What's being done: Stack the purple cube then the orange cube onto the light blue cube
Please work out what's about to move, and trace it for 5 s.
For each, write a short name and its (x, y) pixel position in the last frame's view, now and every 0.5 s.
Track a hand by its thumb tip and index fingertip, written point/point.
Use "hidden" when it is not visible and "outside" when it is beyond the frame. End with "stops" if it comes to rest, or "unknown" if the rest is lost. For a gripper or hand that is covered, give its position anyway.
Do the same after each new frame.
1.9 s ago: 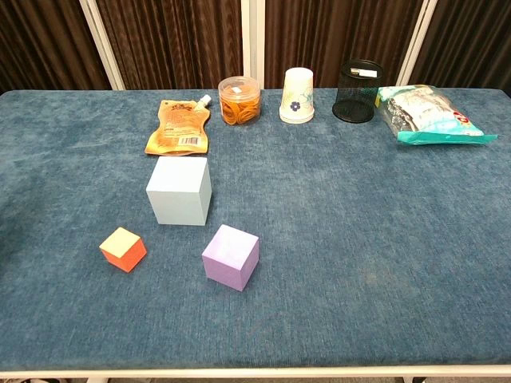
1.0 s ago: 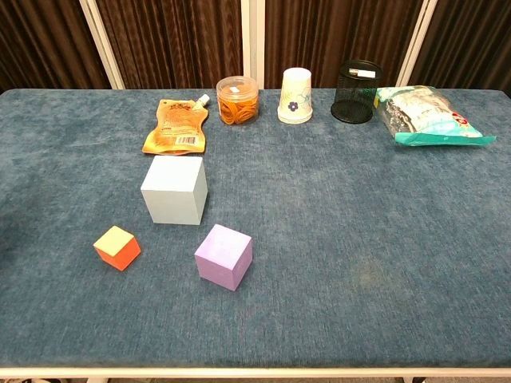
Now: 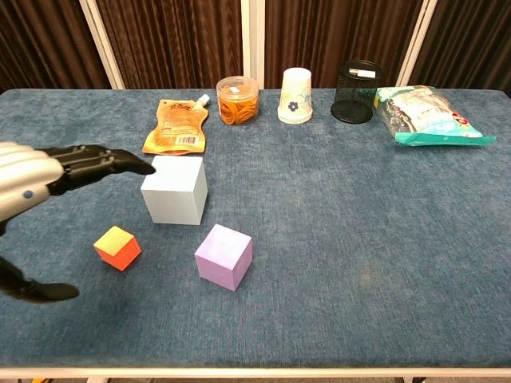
purple cube: (224, 256) (224, 256) (224, 256) (224, 256) (224, 256) (225, 253) (228, 240) (188, 140) (171, 150) (176, 162) (170, 160)
five-fingered robot hand: (77, 292)/(153, 170) (135, 289)/(234, 215) (174, 283)/(261, 222) (201, 280)/(277, 230) (204, 280)/(271, 238) (205, 272)/(266, 233) (210, 258)/(270, 215) (175, 155)/(224, 112) (159, 163)/(202, 130) (166, 175)/(204, 143) (158, 171)/(198, 141)

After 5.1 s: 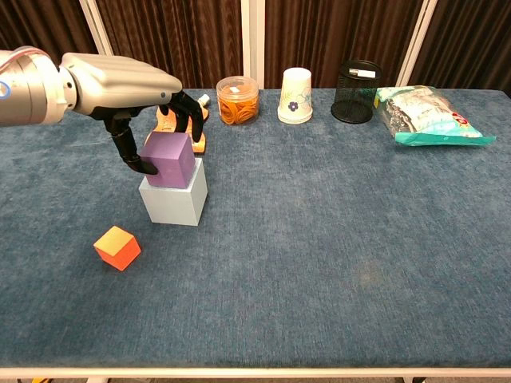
five-fingered robot hand: (157, 171)/(196, 140) (161, 174)/(197, 144) (157, 180)/(219, 119) (63, 180)/(120, 112) (4, 217)/(42, 148) (24, 255)/(94, 191) (61, 269)/(143, 231) (93, 269)/(174, 246) (90, 268)/(167, 237) (97, 262)/(164, 234) (104, 261)/(162, 238)

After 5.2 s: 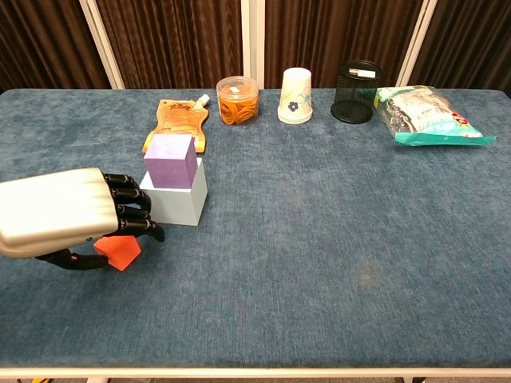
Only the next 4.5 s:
orange cube: (117, 247) (111, 243) (25, 180) (62, 113) (110, 105) (141, 126) (159, 132) (166, 136) stops
five-fingered robot hand: (106, 261)/(161, 240) (102, 257)/(152, 232) (14, 193)/(69, 160) (58, 124)/(98, 88) (111, 114)/(147, 82) (143, 136)/(179, 107) (161, 142)/(198, 112) (169, 148)/(204, 122) (137, 156)/(214, 85) (10, 143)/(78, 63)

